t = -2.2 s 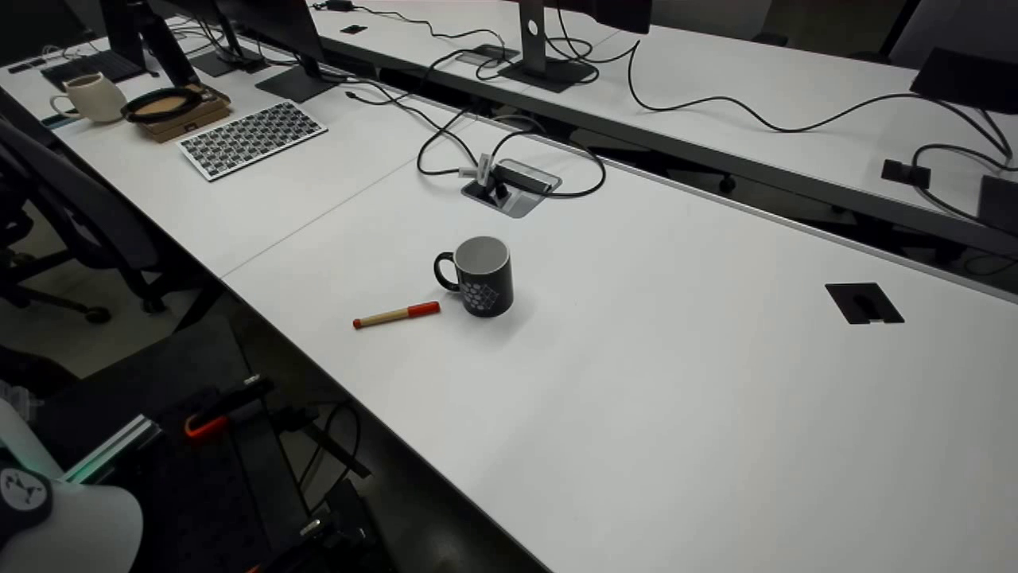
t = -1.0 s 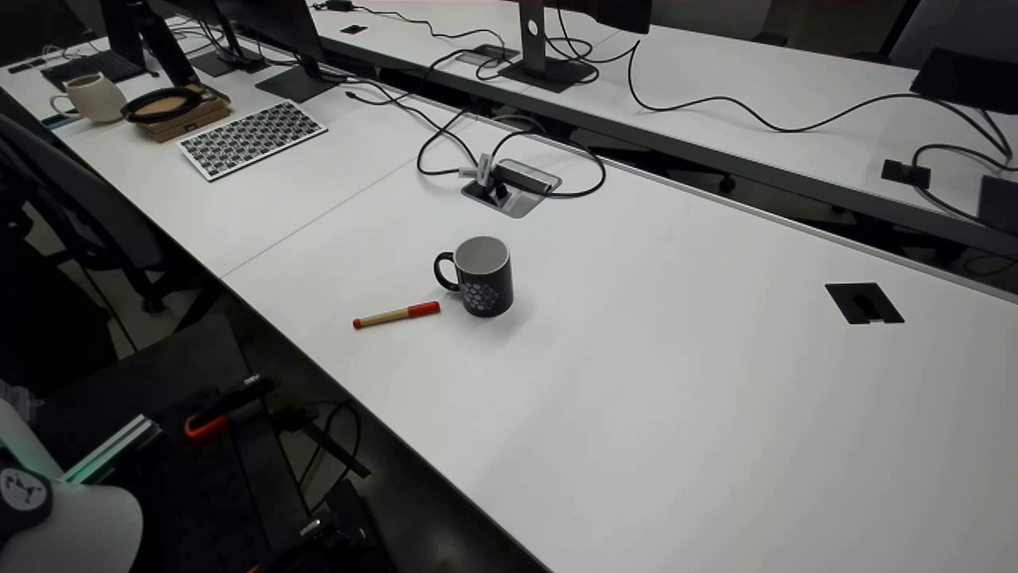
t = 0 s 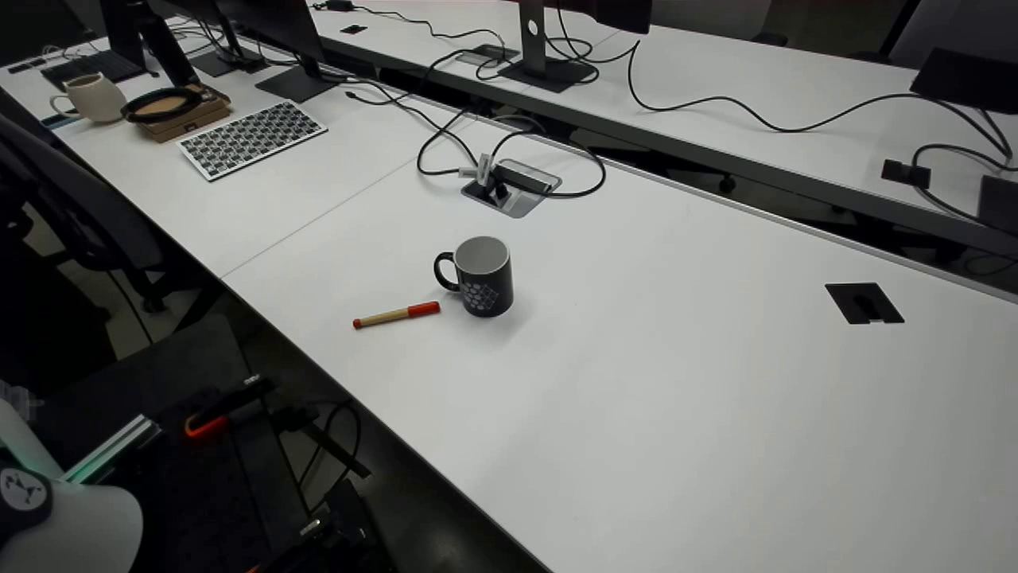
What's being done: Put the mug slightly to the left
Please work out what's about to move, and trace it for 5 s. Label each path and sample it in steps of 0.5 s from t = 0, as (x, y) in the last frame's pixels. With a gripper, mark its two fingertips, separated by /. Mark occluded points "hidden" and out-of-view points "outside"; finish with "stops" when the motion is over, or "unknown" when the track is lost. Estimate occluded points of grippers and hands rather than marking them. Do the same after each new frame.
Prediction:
gripper: outside outside outside (298, 8)/outside (347, 113)/(326, 81) (359, 173)/(349, 140) (359, 176)/(349, 143) (380, 204)/(370, 168) (386, 232)/(384, 193) (383, 248)/(390, 207) (389, 249)/(395, 207)

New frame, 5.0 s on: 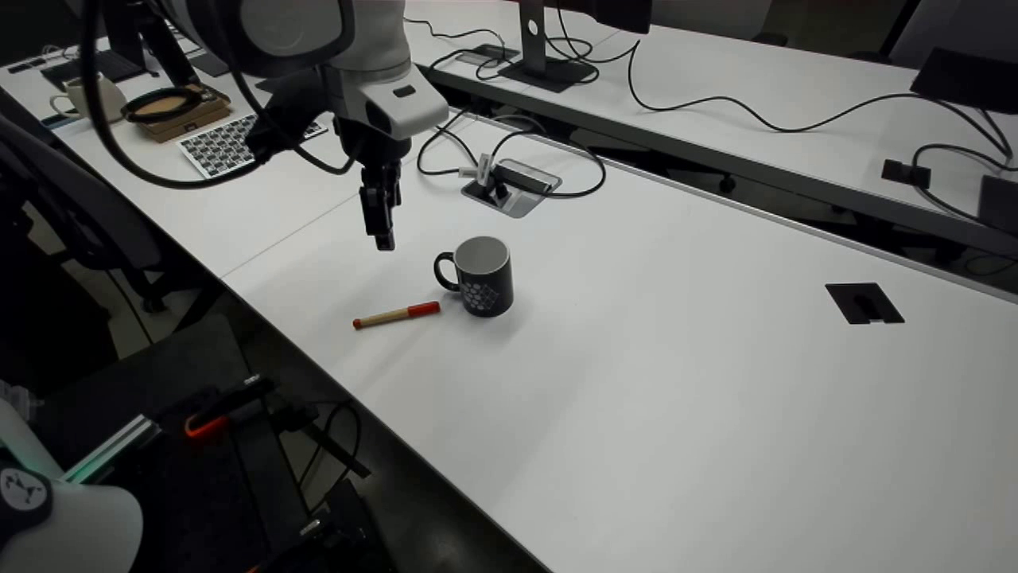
black patterned mug: (479, 277) (479, 277) (479, 277) (479, 277) (479, 277) (479, 277) (480, 277) (483, 275) (487, 272) (492, 267) (498, 241)
gripper: (389, 249)/(395, 207) (395, 251)/(402, 209) (411, 251)/(420, 208) (421, 255)/(437, 212) (442, 269)/(457, 226) (445, 270)/(459, 228) (447, 277)/(462, 236) (455, 273)/(464, 250) (459, 265)/(462, 257) (461, 265)/(464, 258) (476, 239)/(478, 231)

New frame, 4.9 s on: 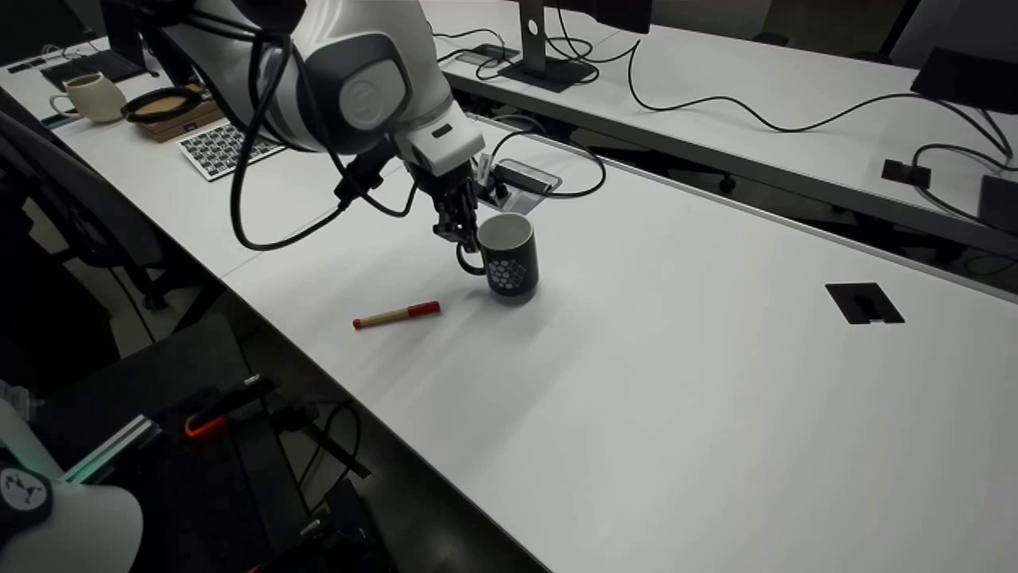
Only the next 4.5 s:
black patterned mug: (503, 255) (485, 202) (447, 193) (407, 187) (367, 181) (379, 187) (391, 193) (399, 197) stops
gripper: (474, 251)/(476, 243) (457, 204)/(457, 197) (416, 184)/(412, 179) (375, 184)/(368, 180) (356, 191)/(347, 189) (380, 196)/(372, 194) (389, 201)/(375, 197) (405, 192)/(369, 181) (428, 169)/(389, 155) (436, 136)/(394, 120)

